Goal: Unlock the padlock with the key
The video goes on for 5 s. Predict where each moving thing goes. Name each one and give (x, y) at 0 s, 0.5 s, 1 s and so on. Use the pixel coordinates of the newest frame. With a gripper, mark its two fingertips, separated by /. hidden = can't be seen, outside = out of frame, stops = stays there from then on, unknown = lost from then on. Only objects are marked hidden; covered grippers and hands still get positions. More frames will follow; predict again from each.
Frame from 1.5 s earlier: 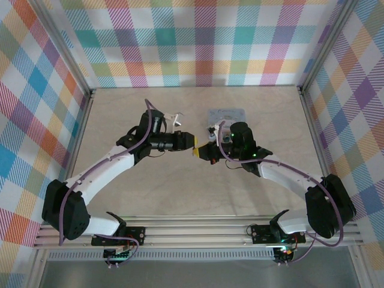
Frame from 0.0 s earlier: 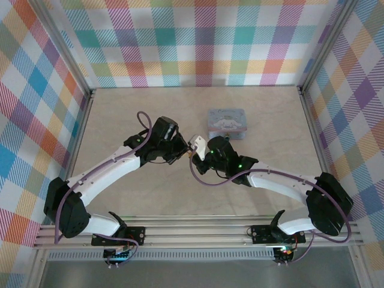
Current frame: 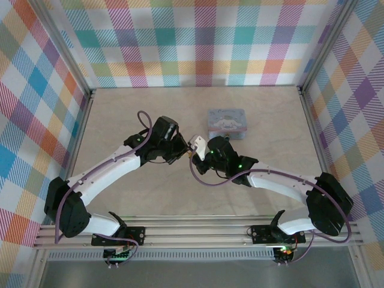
small keys on a ring: (190, 154) (192, 156) (193, 157) (194, 156) (192, 156) (191, 153) (198, 144) (200, 139) (200, 139) (200, 141) (203, 142)
robot's left gripper: (187, 150)/(187, 150) (181, 141)/(181, 141) (195, 150)/(195, 150) (196, 151)/(196, 151) (196, 150)/(196, 150) (197, 142)/(198, 143) (182, 129)/(188, 129) (193, 135)/(195, 135) (198, 139)/(199, 139) (199, 140)/(199, 140) (201, 143)/(201, 143)
robot's right gripper: (190, 155)/(190, 154) (195, 136)/(200, 129) (194, 149)/(195, 145) (196, 157)/(196, 154) (195, 157)/(195, 156) (194, 154)/(194, 154) (200, 146)/(200, 146) (200, 142)/(200, 142) (199, 143)/(199, 143) (199, 144)/(199, 144) (209, 137)/(211, 137)

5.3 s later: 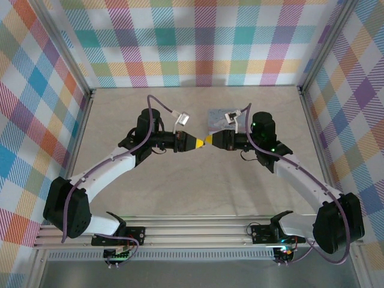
small keys on a ring: (204, 143) (205, 143) (207, 143) (207, 141) (208, 141) (207, 142) (207, 142) (207, 144) (201, 154) (197, 156) (193, 158)
robot's left gripper: (203, 144)/(203, 144) (204, 145)/(204, 145) (203, 139)/(204, 140) (207, 139)/(208, 139) (207, 140)/(207, 140) (205, 141)/(207, 141) (206, 141)/(207, 141) (204, 143)/(204, 143) (197, 155)/(197, 155) (194, 157)/(194, 157) (189, 158)/(189, 158)
robot's right gripper: (207, 139)/(209, 139) (206, 140)/(206, 140) (208, 135)/(208, 135) (208, 134)/(208, 134) (208, 134)/(208, 134) (209, 134)/(209, 134) (209, 134)/(209, 134) (209, 135)/(213, 136) (217, 142)/(226, 144) (221, 138)/(230, 139) (222, 137)/(229, 138)

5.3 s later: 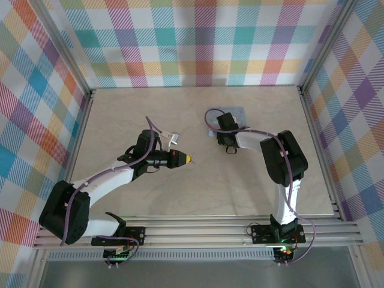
small keys on a ring: (191, 159) (195, 162) (202, 164) (209, 161) (210, 159) stops
light blue tin box: (227, 122) (223, 127) (218, 136) (216, 140) stops
robot's left gripper: (189, 158)/(189, 158) (187, 164)/(188, 164) (199, 166)/(199, 166) (208, 159)/(208, 159) (209, 158)/(209, 158) stops
robot's right gripper: (223, 137)/(229, 137) (221, 139)/(225, 140) (214, 148)/(218, 150) stops

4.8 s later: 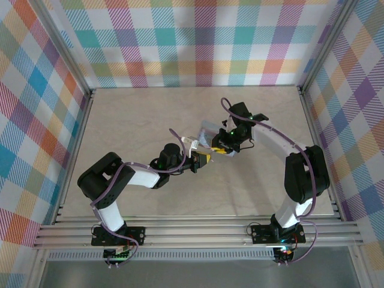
small keys on a ring: (211, 158) (212, 158) (214, 158) (215, 155) (215, 156) (216, 156) (215, 163) (215, 166) (217, 168) stops
small blue padlock: (213, 151) (213, 151) (214, 151) (215, 152) (216, 152) (217, 154) hidden (217, 162) stops
robot's left gripper: (209, 156)/(209, 156) (211, 156)/(211, 156) (211, 156)/(211, 156) (212, 155)/(212, 155) (212, 155)/(212, 155) (213, 155)/(213, 155) (213, 165)/(213, 165) (213, 165)/(213, 165) (215, 167)/(215, 167) stops
robot's right gripper: (212, 149)/(215, 150) (211, 148)/(214, 150) (213, 149)/(216, 151) (215, 149)/(218, 151) (214, 150)/(217, 152) (214, 151)/(217, 153) (214, 160)/(221, 164) (218, 162)/(226, 169) (217, 158)/(224, 165) (214, 156)/(221, 162) (215, 160)/(219, 162)

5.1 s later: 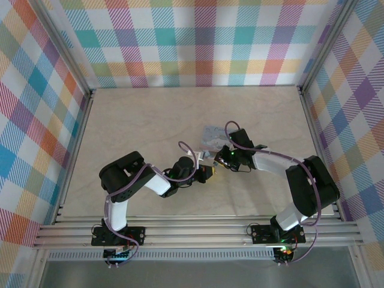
robot's right gripper: (216, 160)/(218, 162) (216, 161)/(217, 162) (215, 162)/(220, 165) (216, 164)/(224, 169) (217, 162)/(224, 167) (219, 163)/(222, 165) (219, 164)/(221, 165) (219, 166)/(221, 167) (216, 161)/(226, 167) (217, 161)/(226, 167) (216, 163)/(223, 169)

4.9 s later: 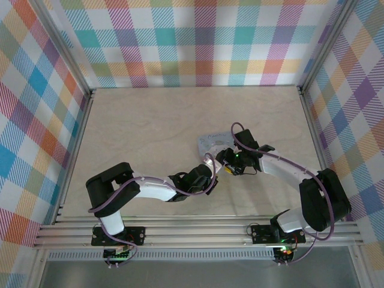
small keys on a ring: hidden hidden hidden hidden (227, 173) (228, 172) (228, 167) hidden (192, 146) (168, 149) hidden
robot's left gripper: (215, 175)/(215, 175) (213, 174)/(213, 174) (213, 174)/(213, 174) (214, 174)/(214, 174) (208, 165)/(214, 169) (202, 167)/(208, 170) (198, 165)/(204, 168) (191, 164)/(199, 168) (154, 143)/(178, 146) (113, 158)/(139, 152) (107, 168)/(132, 162)
robot's right gripper: (216, 162)/(224, 168) (215, 167)/(220, 172) (214, 168)/(219, 171) (216, 169)/(216, 169) (223, 170)/(223, 170) (230, 168)/(230, 169) (232, 163)/(233, 164) (234, 158)/(235, 158) (225, 138)/(225, 138) (166, 145)/(166, 145) (134, 161)/(135, 161)

